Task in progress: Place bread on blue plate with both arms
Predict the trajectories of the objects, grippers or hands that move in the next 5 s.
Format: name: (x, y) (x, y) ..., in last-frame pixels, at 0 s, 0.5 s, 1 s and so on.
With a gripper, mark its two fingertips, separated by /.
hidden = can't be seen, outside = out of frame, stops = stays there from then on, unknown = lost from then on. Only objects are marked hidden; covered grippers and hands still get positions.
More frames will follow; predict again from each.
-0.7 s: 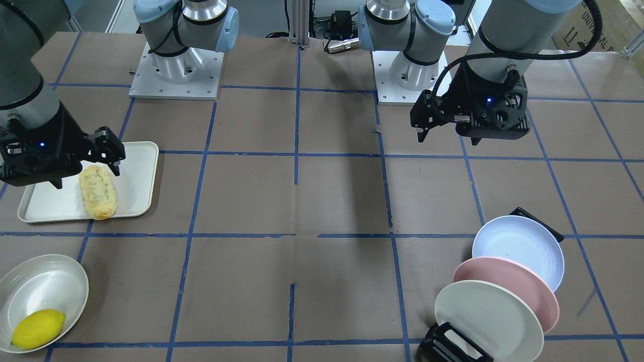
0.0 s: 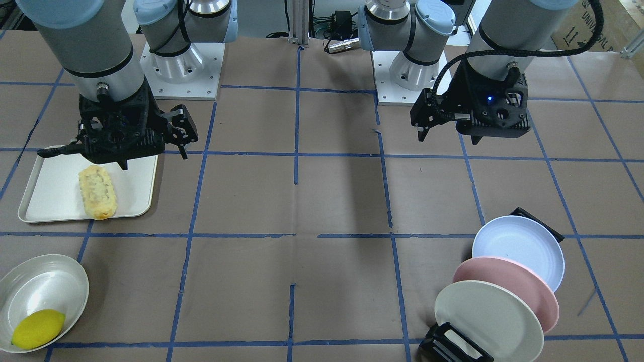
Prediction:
yellow bread loaf: (98, 192) (98, 192) (98, 192) (98, 192) (99, 193) (101, 194) (103, 195) (105, 184) (107, 172) (109, 161) (111, 160)
blue plate: (518, 255) (518, 255) (518, 255) (518, 255) (519, 255) (521, 254) (523, 253) (488, 226) (449, 197) (408, 174) (355, 194)
robot's left gripper: (470, 142)/(422, 139) (524, 163)/(478, 159) (579, 215)/(541, 207) (599, 267)/(566, 256) (575, 276)/(549, 266) (551, 267)/(543, 264) (558, 264)/(555, 263) (569, 241)/(567, 240) (535, 199)/(532, 198) (449, 183)/(446, 182) (380, 211)/(377, 210)
robot's right gripper: (183, 158)/(129, 167) (188, 159)/(134, 168) (178, 161)/(126, 171) (112, 179)/(66, 193) (104, 185)/(64, 200) (109, 192)/(71, 207) (114, 189)/(89, 199) (100, 180)/(92, 182) (96, 168)/(86, 170) (112, 157)/(101, 159) (114, 155)/(102, 157)

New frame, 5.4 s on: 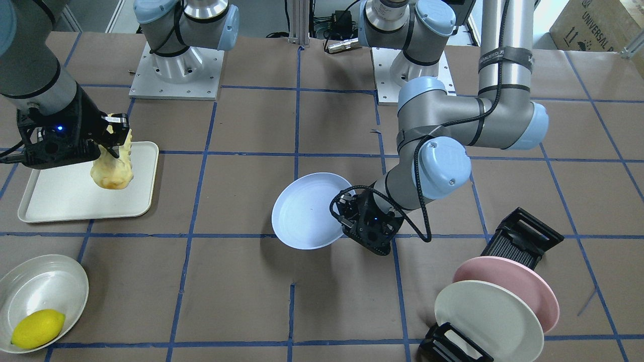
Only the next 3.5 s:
yellow bread loaf: (113, 160) (158, 164) (202, 180) (243, 219) (279, 252) stops
blue plate: (313, 210) (300, 224) (292, 233) stops
robot's left gripper: (347, 225)/(344, 224) (327, 238)/(324, 236) (360, 254)/(334, 240) (443, 215)/(401, 203) (473, 169)/(425, 161) (473, 147)/(425, 142) stops
robot's right gripper: (117, 155)/(105, 157) (140, 155)/(126, 157) (217, 169)/(203, 171) (274, 212)/(260, 215) (293, 237)/(278, 240) (297, 224)/(261, 230) (230, 197)/(189, 205) (172, 158)/(126, 164)

